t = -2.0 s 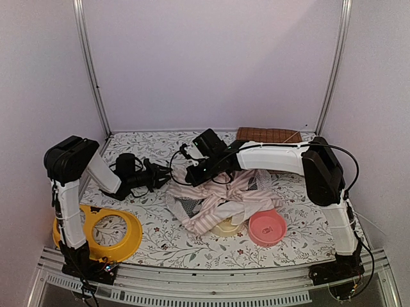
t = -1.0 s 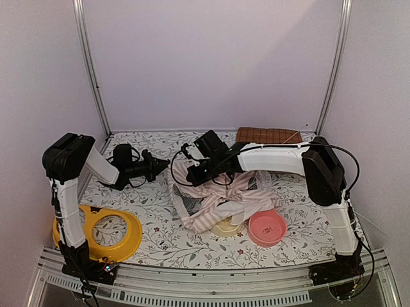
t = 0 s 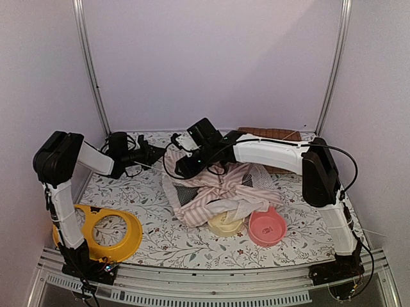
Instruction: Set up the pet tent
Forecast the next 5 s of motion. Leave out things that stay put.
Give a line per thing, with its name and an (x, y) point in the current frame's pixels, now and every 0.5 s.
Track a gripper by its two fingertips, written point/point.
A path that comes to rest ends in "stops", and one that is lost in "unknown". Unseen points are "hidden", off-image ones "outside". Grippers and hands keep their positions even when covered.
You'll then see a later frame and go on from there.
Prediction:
pink striped fabric pet tent: (219, 190) (219, 190) (219, 191) (219, 191) (219, 190) (217, 189) (215, 188) (212, 185) (207, 181) stops
thin white tent pole: (240, 171) (240, 172) (240, 172) (240, 172) (239, 172) (239, 172) (238, 172) (235, 171) (232, 170) stops
robot's left gripper: (165, 151)/(165, 151) (165, 149)/(165, 149) (165, 147)/(165, 147) (165, 147)/(165, 147) (165, 148)/(165, 147) (164, 145)/(164, 145) (159, 143)/(159, 143) (157, 140)/(157, 140) (154, 133)/(154, 133) (151, 126)/(151, 126) (150, 128)/(150, 128)
robot's right gripper: (175, 173)/(186, 165) (160, 171)/(168, 161) (160, 175)/(165, 169) (158, 173)/(163, 167) (158, 167)/(158, 167) (162, 163)/(163, 162) (172, 155)/(173, 154) (175, 158)/(176, 158) (173, 155)/(173, 155) stops

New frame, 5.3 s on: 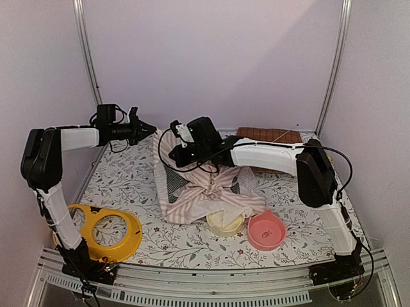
pink striped fabric pet tent: (206, 182) (205, 189) (205, 196) (202, 195) (200, 194) (200, 194) (202, 196) (207, 204) stops
thin white tent pole: (261, 195) (262, 197) (264, 200) (261, 200) (259, 200) (259, 200) (260, 202) (265, 206) (264, 221) stops
thin white tent pole: (231, 171) (232, 174) (233, 178) (232, 179) (232, 179) (231, 179) (231, 179) (233, 182) (244, 179) stops
robot's left gripper: (154, 129)/(154, 129) (161, 137)/(161, 137) (156, 157)/(156, 157) (155, 156)/(155, 156) (143, 149)/(144, 149) (142, 153)/(143, 153) (141, 152)/(141, 151) (126, 131)/(126, 131) (132, 156)/(135, 150) (145, 187)/(150, 180) (151, 184)/(153, 178)
robot's right gripper: (171, 159)/(172, 159) (175, 170)/(175, 170) (182, 184)/(182, 184) (181, 182)/(181, 182) (170, 174)/(170, 174) (166, 174)/(166, 173) (166, 176)/(166, 176) (175, 197)/(175, 196) (178, 197)/(178, 197) (176, 195)/(176, 195) (175, 194)/(175, 194)

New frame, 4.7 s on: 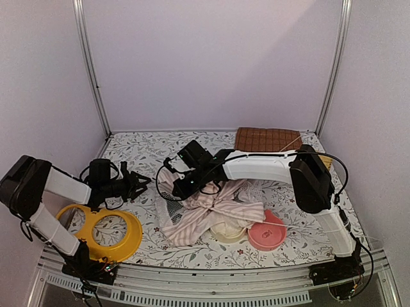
pink striped fabric pet tent: (208, 205) (208, 205) (208, 205) (204, 206) (201, 206) (197, 207) (194, 207) stops
thin white tent pole: (264, 221) (264, 221) (264, 221) (261, 225) (259, 228) (256, 231) (253, 235) (253, 238) (252, 238) (250, 240) (249, 239)
thin white tent pole: (243, 180) (243, 180) (243, 180) (234, 185) (225, 190) (216, 195) (207, 200) stops
robot's left gripper: (147, 187)/(151, 180) (153, 182)/(154, 177) (156, 180)/(156, 178) (155, 175)/(155, 174) (156, 174)/(157, 173) (157, 172)/(157, 172) (155, 174)/(157, 168) (135, 172)/(139, 166) (144, 174)/(146, 169) (154, 172)/(156, 168) (149, 162)/(149, 162)
robot's right gripper: (175, 194)/(175, 194) (175, 195)/(175, 195) (175, 195)/(175, 194) (170, 195)/(176, 191) (161, 188)/(167, 184) (160, 186)/(163, 184) (159, 182)/(160, 182) (159, 182)/(159, 182) (160, 184)/(161, 184) (158, 178)/(159, 178) (162, 187)/(165, 185)

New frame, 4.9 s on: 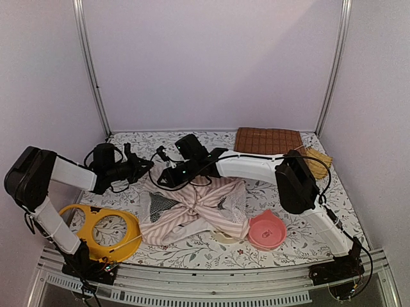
pink striped fabric pet tent: (193, 205) (193, 206) (195, 204) (197, 201) (224, 191) (244, 201) stops
thin white tent pole: (249, 239) (249, 239) (253, 228) (255, 225) (264, 202) (267, 200) (268, 200) (269, 200) (269, 200) (266, 202) (262, 207)
thin white tent pole: (206, 200) (206, 200) (208, 193) (210, 190) (230, 188) (254, 208) (260, 203) stops
robot's left gripper: (152, 164)/(153, 164) (144, 161)/(144, 161) (151, 153)/(151, 153) (150, 141)/(150, 141) (160, 126)/(160, 126) (180, 130)/(180, 129) (186, 125)/(186, 124) (191, 125)/(191, 125) (195, 123)/(195, 123) (196, 122)/(196, 122) (212, 150)/(215, 145)
robot's right gripper: (160, 183)/(163, 181) (160, 186)/(171, 181) (158, 167)/(175, 156) (185, 186)/(203, 170) (227, 171)/(228, 171) (258, 200)/(264, 196) (227, 165)/(245, 155) (203, 143)/(212, 137) (202, 133)/(209, 128) (202, 131)/(206, 128) (206, 128)/(206, 128)

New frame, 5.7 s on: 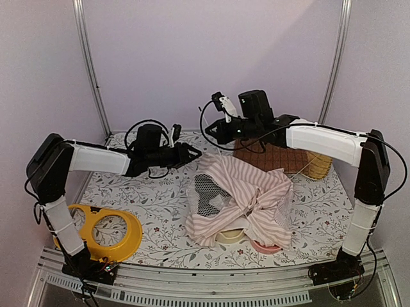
pink striped fabric pet tent: (240, 201) (238, 203) (237, 204) (235, 203) (228, 194) (226, 194) stops
thin white tent pole: (256, 212) (254, 213) (252, 214) (250, 214) (245, 217) stops
thin white tent pole: (258, 201) (256, 201) (255, 200) (252, 198) (250, 191) stops
robot's left gripper: (195, 157)/(201, 154) (196, 157)/(203, 153) (196, 167)/(204, 163) (201, 155)/(201, 155) (189, 129)/(189, 129) (188, 130)/(188, 130) (187, 126)/(187, 126) (188, 125)/(188, 125) (188, 126)/(188, 126) (186, 131)/(186, 131) (185, 133)/(186, 133)
robot's right gripper: (207, 134)/(207, 134) (208, 143)/(208, 143) (208, 147)/(209, 147) (208, 148)/(208, 148) (205, 154)/(205, 154) (200, 158)/(200, 158) (197, 161)/(198, 161) (197, 161)/(197, 161) (197, 161)/(198, 161) (199, 159)/(199, 159) (197, 155)/(197, 155)

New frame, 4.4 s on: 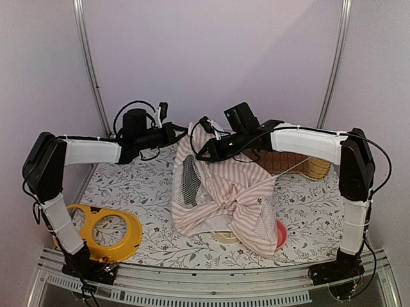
robot's left gripper: (186, 131)/(186, 130) (186, 133)/(186, 133) (176, 127)/(182, 127) (188, 132)/(194, 130) (191, 135)/(191, 135) (189, 136)/(189, 136) (190, 140)/(190, 140) (178, 134)/(182, 132) (183, 134)/(187, 131) (186, 133)/(187, 132) (187, 135)/(187, 135)
robot's right gripper: (199, 160)/(199, 160) (197, 155)/(197, 155) (196, 156)/(197, 156) (196, 156)/(196, 156) (196, 158)/(196, 158) (193, 157)/(193, 157) (193, 154)/(193, 154) stops

